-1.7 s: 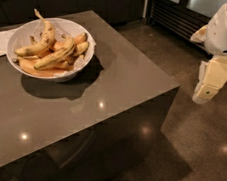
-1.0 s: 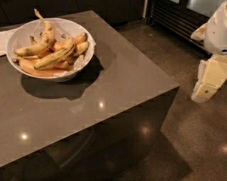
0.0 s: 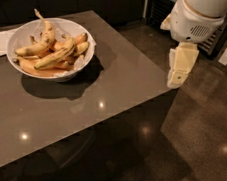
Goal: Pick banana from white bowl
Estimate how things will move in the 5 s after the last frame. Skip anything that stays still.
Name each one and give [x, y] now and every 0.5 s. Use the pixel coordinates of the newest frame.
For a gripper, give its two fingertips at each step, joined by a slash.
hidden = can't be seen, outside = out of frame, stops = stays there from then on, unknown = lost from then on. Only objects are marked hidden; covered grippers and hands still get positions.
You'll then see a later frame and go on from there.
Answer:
robot gripper with cream fingers: [172, 86]/[161, 28] [169, 84]/[157, 23] [163, 78]/[147, 16] [156, 71]/[134, 10] [151, 68]/[126, 9] [147, 65]/[117, 8] [142, 62]/[110, 6] [136, 59]/[104, 3] [130, 55]/[99, 1] [123, 51]/[95, 0] [116, 48]/[90, 0]

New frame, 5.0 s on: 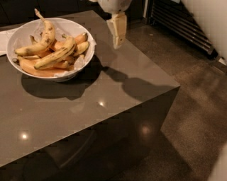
robot gripper with cream fingers: [116, 48]/[90, 0] [109, 47]/[80, 6] [101, 46]/[71, 12] [94, 45]/[64, 18] [86, 43]/[63, 24] [81, 45]/[62, 29] [78, 47]/[63, 34] [78, 50]/[63, 37] [77, 52]/[61, 39] [76, 54]/[60, 41] [76, 55]/[59, 43]

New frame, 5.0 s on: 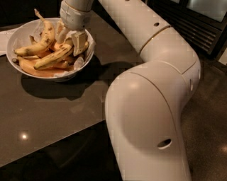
brown-streaked yellow banana: [58, 55] [57, 55] [56, 54] [53, 52] [50, 49] [49, 51] [48, 49] [46, 45] [48, 43] [50, 43] [51, 41]
robot gripper with cream fingers: [76, 55]/[59, 43] [76, 55]/[63, 43] [76, 54]/[67, 43] [73, 51]/[63, 41] [70, 48]/[59, 39] [69, 51]/[59, 40] [68, 50]/[58, 38] [66, 45]/[57, 33] [68, 44]/[59, 31] [70, 44]/[61, 31] [72, 43]/[63, 29]

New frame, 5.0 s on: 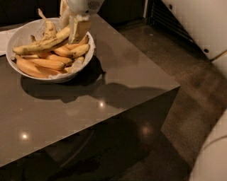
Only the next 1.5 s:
brown-streaked yellow banana: [51, 41] [52, 39] [57, 37] [62, 36]
robot gripper with cream fingers: [72, 43]/[63, 29] [73, 42]/[65, 27] [78, 42]/[71, 26] [83, 44]/[76, 26]

